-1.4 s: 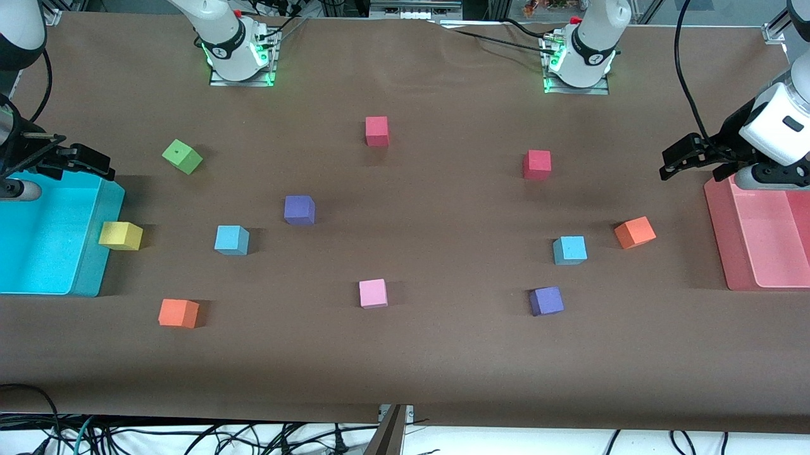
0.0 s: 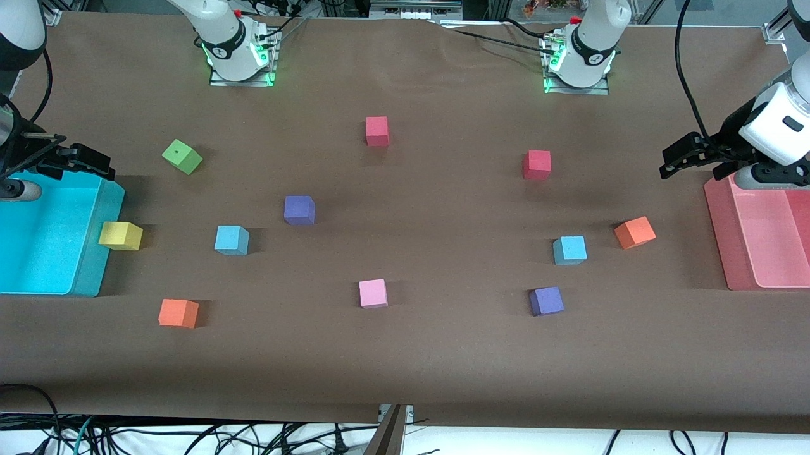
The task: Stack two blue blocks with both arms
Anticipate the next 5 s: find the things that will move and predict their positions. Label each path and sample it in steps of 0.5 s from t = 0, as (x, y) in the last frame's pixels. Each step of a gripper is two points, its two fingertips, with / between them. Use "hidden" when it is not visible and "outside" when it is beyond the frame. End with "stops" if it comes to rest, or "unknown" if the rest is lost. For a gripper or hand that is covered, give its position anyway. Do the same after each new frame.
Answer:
light blue block: (232, 239) (232, 239) (232, 239) (232, 239) (232, 239) (232, 239) (232, 239) (232, 239) (232, 239) (234, 241) (266, 239)
robot's left gripper: (663, 174)/(712, 175) (664, 173)/(713, 173) (664, 172)/(714, 173) (665, 170)/(715, 171) (670, 170)/(720, 170) (673, 166)/(724, 166) (678, 160)/(730, 159) stops
robot's right gripper: (64, 176)/(112, 176) (64, 176)/(112, 176) (65, 175)/(112, 176) (65, 174)/(113, 175) (68, 175)/(115, 175) (128, 200)/(170, 197) (193, 236)/(229, 234) (201, 239)/(236, 238) (211, 240)/(244, 240) (221, 240)/(241, 240) (243, 243)/(263, 243)

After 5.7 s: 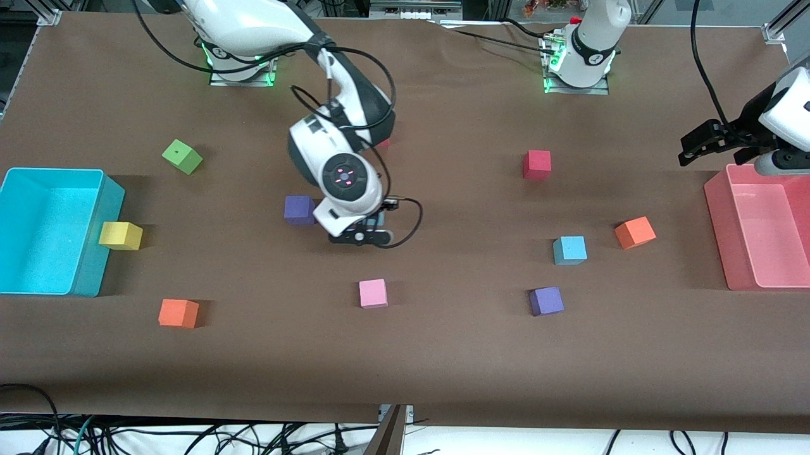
light blue block: (373, 222) hidden hidden (428, 209) stops
robot's left gripper: (682, 161)/(733, 159) (682, 162)/(733, 160) (682, 162)/(733, 160) (679, 164)/(730, 163) (670, 184)/(719, 183) (642, 211)/(687, 210) (592, 234)/(632, 236) (569, 252)/(605, 254) (559, 254)/(593, 256) (553, 252)/(585, 254) (560, 249)/(580, 250)
robot's right gripper: (360, 207)/(379, 208) (403, 204)/(420, 205) (409, 203)/(427, 204) (410, 206)/(442, 207) (408, 213)/(441, 211) (380, 227)/(410, 209) (385, 228)/(408, 203) (391, 218)/(407, 188) (394, 219)/(406, 189) stops

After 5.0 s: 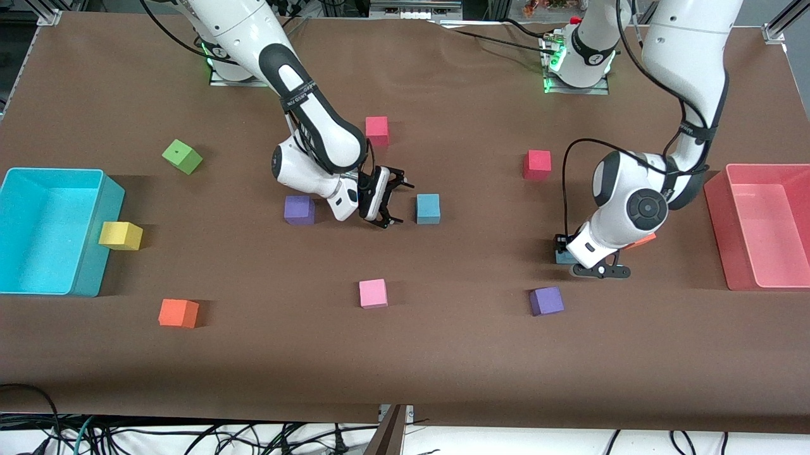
light blue block: (570, 250) (554, 235) hidden hidden hidden hidden hidden hidden hidden (430, 203) (430, 203)
robot's left gripper: (559, 250)/(580, 251) (546, 232)/(569, 235) (465, 204)/(488, 205) (426, 204)/(447, 203) (417, 206)/(438, 204) (416, 206)/(437, 205) (419, 207)/(439, 205) (416, 207)/(444, 204) (413, 207)/(447, 204) (432, 219)/(468, 213) (518, 200)/(561, 194)
robot's right gripper: (400, 219)/(411, 188) (398, 221)/(408, 190) (398, 221)/(408, 190) (398, 221)/(408, 190) (398, 221)/(408, 190) (398, 221)/(408, 190) (398, 221)/(408, 190) (398, 221)/(408, 190) (398, 221)/(408, 190) (387, 226)/(396, 194) (319, 222)/(323, 186)

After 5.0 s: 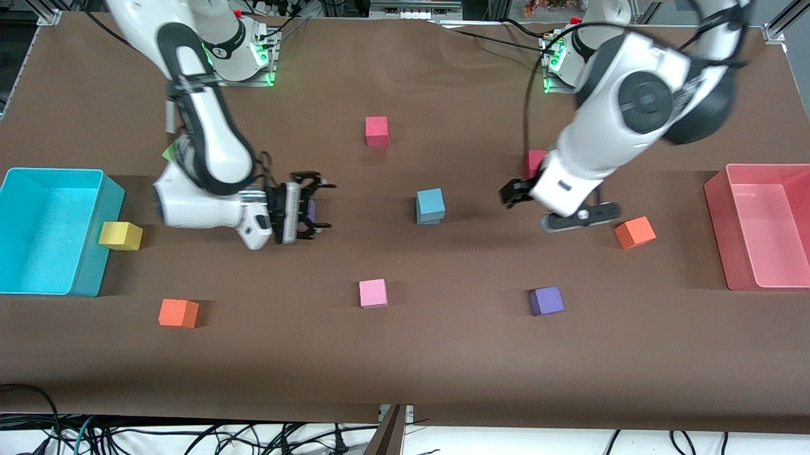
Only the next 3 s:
robot's left gripper: (508, 203)/(549, 197) (615, 183)/(661, 184) (642, 180)/(690, 183) (641, 179)/(688, 181) (642, 173)/(690, 177) stops
robot's right gripper: (328, 223)/(333, 187) (208, 213)/(223, 179) (164, 203)/(201, 188) (104, 196)/(151, 198) (49, 159)/(99, 163) (63, 166)/(112, 167) (63, 166)/(112, 168)

